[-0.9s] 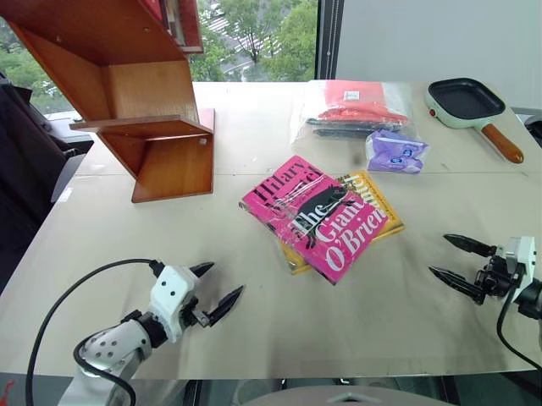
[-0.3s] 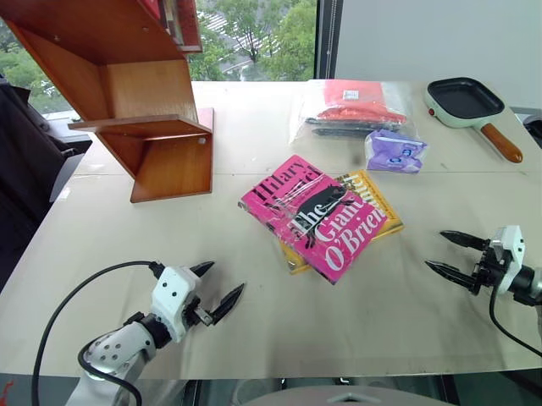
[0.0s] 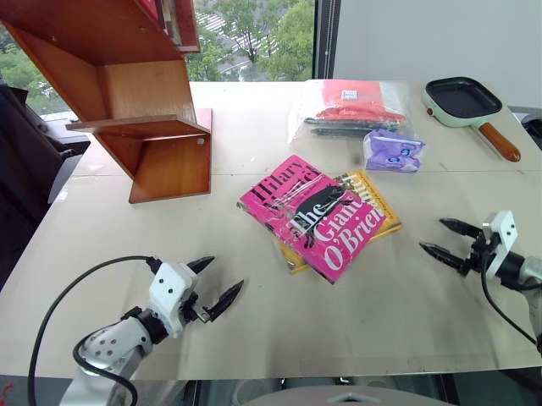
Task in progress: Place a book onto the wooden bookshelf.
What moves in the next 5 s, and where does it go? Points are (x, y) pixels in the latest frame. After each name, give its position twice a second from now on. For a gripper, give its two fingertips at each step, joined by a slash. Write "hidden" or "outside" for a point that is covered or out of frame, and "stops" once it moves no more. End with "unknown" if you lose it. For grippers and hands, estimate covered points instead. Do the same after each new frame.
pink book: (313, 216) (313, 216) (311, 217) (295, 228) (291, 231) (294, 230) (289, 191) (272, 128) (254, 65) (192, 63) (140, 90)
left gripper: (215, 256)/(245, 280) (196, 238)/(217, 275) (182, 217)/(203, 257) (183, 220)/(203, 257) (177, 239)/(199, 271) (234, 248)/(235, 262) (250, 205)/(242, 211) (246, 149)/(231, 149) (241, 92)/(221, 87) (192, 88)/(176, 74) (142, 110)/(131, 93)
right gripper: (439, 220)/(418, 244) (393, 199)/(390, 209) (363, 197)/(367, 203) (341, 213)/(344, 219) (351, 209)/(353, 214) (398, 205)/(399, 236) (414, 193)/(415, 237) (414, 173)/(414, 213) (415, 153)/(414, 189) (409, 127)/(413, 163) (401, 107)/(407, 144)

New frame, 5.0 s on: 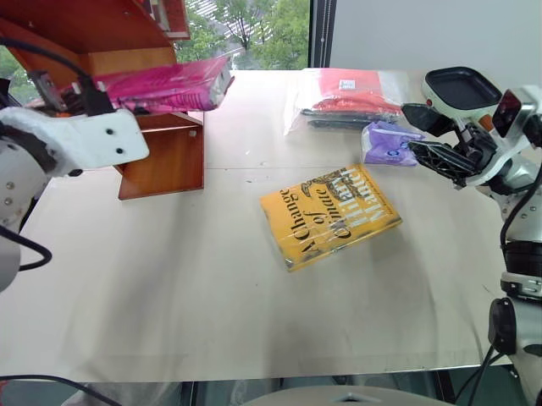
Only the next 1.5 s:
pink book: (140, 90) (126, 98) stops
left gripper: (142, 110)/(131, 93) (118, 114)/(110, 95) (101, 110)/(86, 87) (85, 101)/(51, 82)
right gripper: (401, 107)/(407, 144) (396, 113)/(401, 149) (396, 119)/(399, 154) (403, 123)/(402, 155)

